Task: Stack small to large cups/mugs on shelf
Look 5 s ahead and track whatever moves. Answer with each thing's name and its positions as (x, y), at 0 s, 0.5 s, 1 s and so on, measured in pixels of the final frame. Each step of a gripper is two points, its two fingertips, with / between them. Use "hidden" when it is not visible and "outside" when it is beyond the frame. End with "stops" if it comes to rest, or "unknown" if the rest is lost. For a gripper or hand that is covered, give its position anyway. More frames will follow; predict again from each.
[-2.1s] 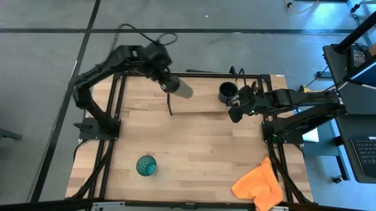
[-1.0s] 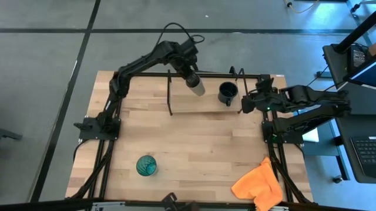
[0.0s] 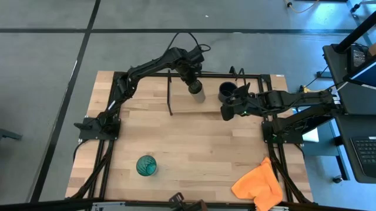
robot's left gripper: (192, 84)/(193, 84) (194, 83)/(195, 83) (196, 82)/(197, 83) (199, 82)/(200, 83) (196, 82)/(197, 84) (193, 93)/(193, 95) (174, 121)/(175, 124) (151, 141)/(152, 143) (141, 156)/(141, 158) stops

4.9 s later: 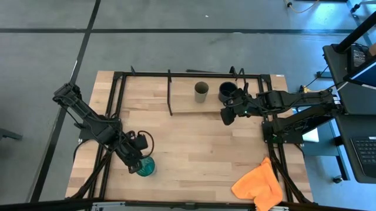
teal translucent tumbler: (146, 166) (147, 168) (148, 170) (160, 151) (173, 127) (180, 104) (180, 96) (181, 94) stops
robot's left gripper: (143, 156)/(143, 158) (144, 157)/(144, 159) (146, 160)/(146, 160) (155, 152)/(155, 152) (169, 119)/(169, 119) (175, 93)/(175, 93) (177, 88)/(177, 88) (178, 85)/(178, 85) (179, 84)/(179, 84) (180, 84)/(181, 85) (187, 72)/(188, 74)

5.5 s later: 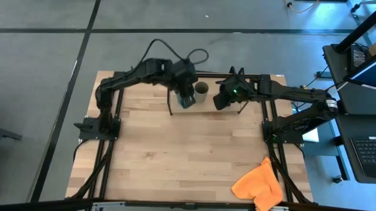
robot's left gripper: (192, 90)/(193, 92) (184, 99)/(185, 101) (183, 106)/(184, 108) (181, 114)/(181, 116) (172, 122)/(172, 124) (169, 122)/(170, 124) (169, 121)/(170, 123) (170, 122)/(170, 124) (172, 122)/(172, 124) (186, 113)/(186, 115) (193, 109)/(193, 111)
robot's right gripper: (215, 98)/(221, 95) (208, 95)/(214, 92) (209, 91)/(214, 88) (205, 92)/(211, 89) (206, 89)/(211, 86) (206, 89)/(210, 86) (207, 87)/(209, 86) (208, 86)/(210, 85) (205, 79)/(208, 76) (204, 73)/(206, 68) (219, 104)/(216, 98)

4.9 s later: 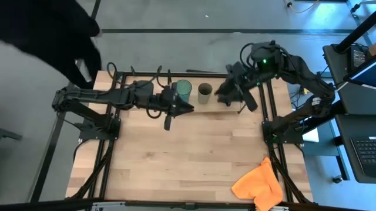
robot's left gripper: (194, 108)/(193, 110) (179, 105)/(178, 106) (158, 104)/(157, 106) (154, 110)/(153, 111) (151, 110)/(151, 112) (152, 110)/(151, 112) (154, 113)/(154, 114) (153, 132)/(152, 133) stops
robot's right gripper: (217, 98)/(214, 92) (230, 109)/(227, 103) (252, 107)/(249, 101) (265, 111)/(262, 105) (262, 115)/(258, 109) (252, 119)/(248, 114) (246, 129)/(243, 123) (240, 132)/(237, 126) stops

